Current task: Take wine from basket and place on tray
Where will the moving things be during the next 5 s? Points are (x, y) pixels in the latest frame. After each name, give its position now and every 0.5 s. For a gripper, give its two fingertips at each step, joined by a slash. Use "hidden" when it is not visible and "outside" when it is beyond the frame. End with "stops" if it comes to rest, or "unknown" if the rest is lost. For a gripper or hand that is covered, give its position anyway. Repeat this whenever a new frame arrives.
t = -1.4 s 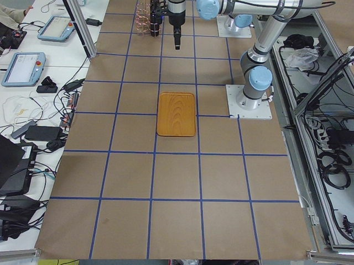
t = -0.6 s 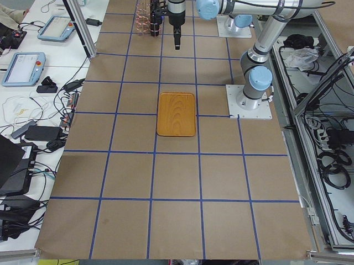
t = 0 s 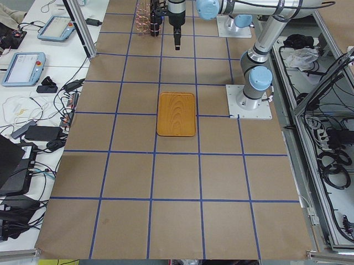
dark wine bottle: (155, 15) (155, 15) (155, 15) (155, 15) (155, 15) (155, 15) (154, 11) (153, 8) (157, 4) (168, 7) (181, 11)

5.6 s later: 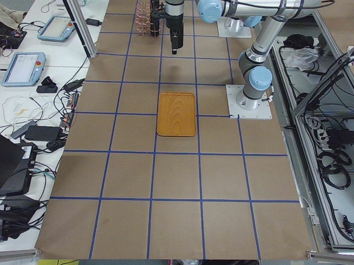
dark wine bottle: (179, 34) (176, 46) (175, 56) stops
robot's left gripper: (174, 54)/(173, 44) (173, 65)/(172, 53) (175, 70)/(175, 58) (175, 69)/(175, 58) (175, 67)/(175, 56) (173, 60)/(173, 47) (176, 40)/(177, 29) (178, 43)/(180, 32) (178, 48)/(179, 38) (178, 48)/(180, 40) (179, 47)/(180, 43)
robot's right gripper: (175, 17)/(175, 15) (173, 35)/(174, 32) (173, 43)/(174, 40) (175, 45)/(177, 38) (170, 25)/(173, 17) outside outside outside stops

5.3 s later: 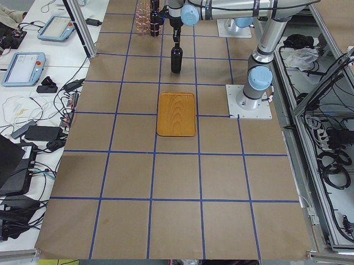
dark wine bottle: (176, 57) (168, 66) (166, 83) (170, 93) (175, 98) (175, 100) stops
robot's left gripper: (178, 45)/(179, 42) (169, 47)/(170, 44) (166, 70)/(167, 65) (174, 80)/(175, 76) (176, 88)/(177, 83) (176, 92)/(177, 87) (176, 93)/(177, 83) (179, 81)/(179, 67) (177, 58)/(176, 45) (175, 40)/(176, 29) (174, 36)/(176, 26)

